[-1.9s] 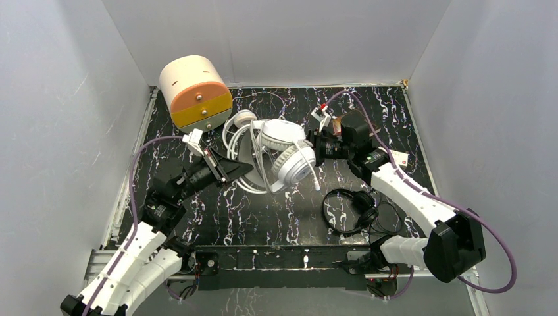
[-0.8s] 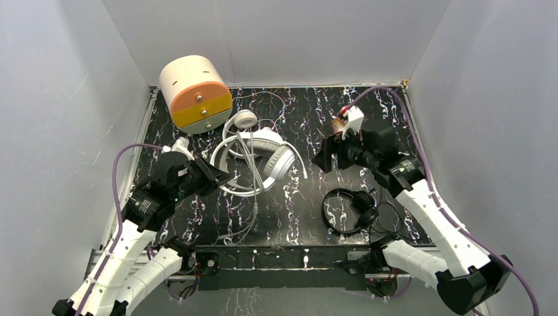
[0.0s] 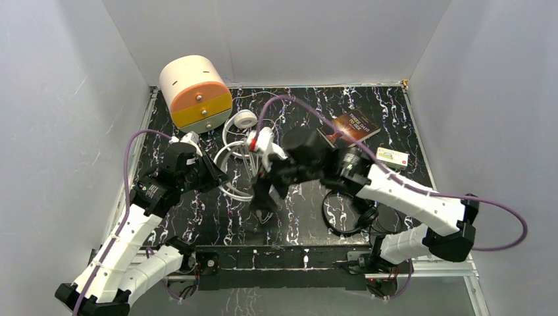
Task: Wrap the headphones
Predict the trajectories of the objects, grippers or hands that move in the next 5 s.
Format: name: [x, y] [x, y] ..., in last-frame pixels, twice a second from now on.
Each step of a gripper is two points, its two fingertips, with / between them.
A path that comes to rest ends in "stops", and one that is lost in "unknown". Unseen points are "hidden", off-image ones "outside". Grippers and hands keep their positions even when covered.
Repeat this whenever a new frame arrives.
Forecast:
large white headset with microphone and cable: [252, 170] [256, 170] [256, 168] [257, 168] [265, 163] [278, 155] [282, 154] [281, 154] [274, 154] [269, 155] [261, 164]
robot's left gripper: [228, 179]/[229, 178] [233, 181]/[234, 180] [233, 180]/[234, 180] [231, 180]/[234, 178] [209, 177]/[230, 168] [224, 153]/[244, 169] [237, 145]/[252, 170] [235, 177]/[248, 174] [237, 170]/[251, 155] [240, 172]/[256, 164] [244, 168]/[246, 167]
robot's right gripper: [249, 206]/[257, 182] [241, 213]/[242, 190] [241, 202]/[242, 193] [242, 199]/[242, 198] [253, 196]/[253, 196] [271, 173]/[271, 172] [267, 168]/[267, 167] [272, 177]/[272, 176] [265, 179]/[265, 179] [256, 184]/[256, 184] [255, 188]/[255, 187]

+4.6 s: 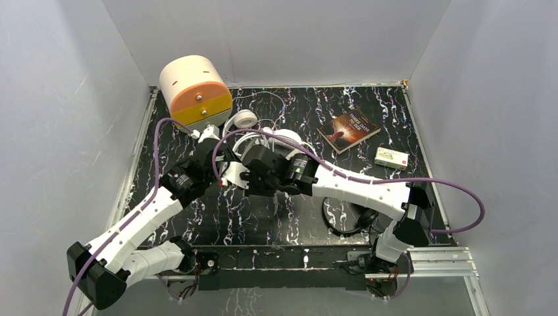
large white headset with microphone and cable: [269, 155] [259, 166] [255, 171] [256, 172] [259, 174] [263, 174] [282, 177] [277, 201] [274, 199] [271, 193] [266, 191]
robot's left gripper: [244, 168]/[246, 167] [236, 173]/[238, 172] [229, 176]/[231, 174] [231, 175]/[233, 173] [234, 178]/[235, 177] [238, 179]/[240, 178] [263, 172]/[264, 171] [260, 195]/[261, 195] [257, 191]/[259, 192] [250, 187]/[252, 186] [241, 190]/[243, 189]
robot's right gripper: [255, 188]/[255, 187] [254, 200]/[260, 177] [271, 161]/[292, 139] [317, 166]/[335, 166] [305, 171]/[321, 167] [312, 168]/[312, 167] [321, 159]/[321, 159] [319, 118]/[319, 118] [320, 112]/[321, 112] [284, 153]/[284, 153] [281, 183]/[281, 183]

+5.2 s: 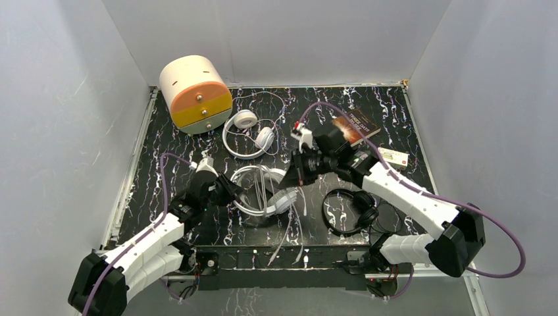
large white headset with microphone and cable: [264, 190] [258, 187] [257, 179] [259, 171] [262, 164] [264, 178] [263, 185] stops
robot's left gripper: [241, 190]/[242, 189] [240, 190]/[241, 189] [242, 184]/[242, 183] [245, 168]/[245, 167] [252, 151]/[252, 150] [258, 172]/[258, 170] [254, 179]/[254, 178] [229, 200]/[242, 182] [230, 200]/[252, 191] [242, 184]/[245, 183] [239, 190]/[239, 190]
robot's right gripper: [281, 185]/[281, 185] [277, 204]/[277, 204] [272, 205]/[288, 196] [301, 162]/[322, 157] [294, 181]/[308, 173] [261, 200]/[268, 185] [254, 207]/[254, 206] [253, 207]/[253, 207] [252, 207]/[252, 207] [254, 207]/[254, 205] [270, 201]/[285, 182]

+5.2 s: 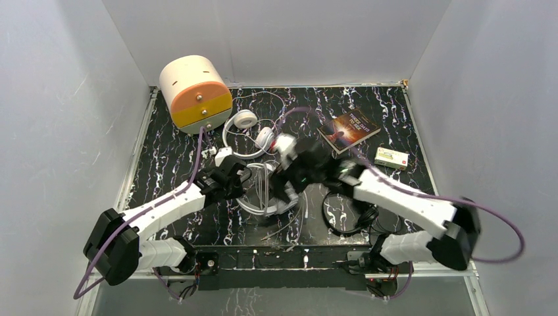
large white headset with microphone and cable: [267, 189] [268, 189] [268, 190] [268, 191] [267, 193] [266, 196] [266, 196] [263, 189] [258, 183] stops
robot's left gripper: [238, 191]/[239, 191] [238, 199]/[239, 199] [240, 199]/[240, 199] [240, 199]/[241, 199] [241, 199]/[242, 199] [239, 201]/[239, 200] [240, 200]/[240, 200] [246, 203]/[246, 202] [241, 196]/[241, 196] stops
robot's right gripper: [273, 195]/[289, 176] [311, 201]/[327, 201] [299, 220]/[313, 219] [297, 207]/[307, 207] [292, 204]/[295, 204] [288, 212]/[289, 211] [297, 218]/[298, 217] [288, 219]/[288, 219] [289, 225]/[305, 221] [285, 206]/[304, 204] [292, 196]/[292, 196]

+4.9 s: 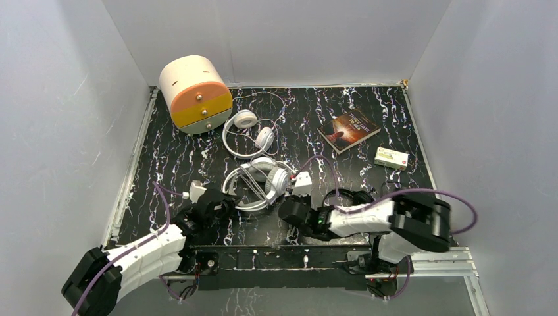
large white headset with microphone and cable: [256, 184] [254, 184] [258, 181] [265, 172] [272, 154] [274, 148] [271, 148] [262, 141] stops
robot's left gripper: [240, 197]/[240, 197] [236, 195]/[236, 195] [238, 191]/[238, 191] [248, 184]/[248, 183] [253, 160]/[253, 160] [252, 158]/[252, 158] [253, 159]/[253, 159] [242, 151]/[241, 150] [243, 147]/[243, 147] stops
robot's right gripper: [291, 201]/[291, 201] [271, 213]/[271, 213] [275, 233]/[275, 233] [286, 224]/[286, 224] [288, 190]/[289, 189] [277, 182]/[287, 177] [292, 219]/[311, 205] [313, 188]/[331, 193] [288, 184]/[300, 206] [267, 186]/[279, 212] [258, 189]/[267, 212]

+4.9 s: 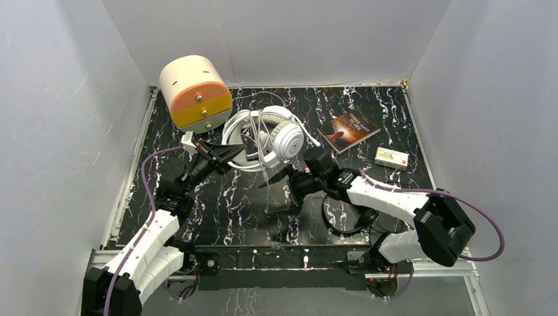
large white headset with microphone and cable: [264, 139] [265, 141] [271, 158] [274, 176] [276, 181] [282, 197] [279, 206] [279, 215] stops
robot's left gripper: [244, 146]/[244, 146] [244, 146]/[244, 146] [250, 161]/[250, 161] [253, 182]/[253, 181] [257, 188]/[257, 188] [265, 212]/[265, 212] [258, 221]/[258, 221] [257, 222]/[258, 222] [244, 219]/[256, 216] [223, 204]/[244, 195] [216, 189]/[238, 178]
robot's right gripper: [260, 188]/[269, 212] [257, 197]/[259, 203] [266, 191]/[266, 191] [276, 184]/[276, 184] [276, 183]/[276, 183] [284, 203]/[284, 203] [286, 198]/[290, 197] [292, 178]/[306, 177] [306, 174]/[328, 170] [280, 147]/[299, 141] [259, 130]/[279, 133]

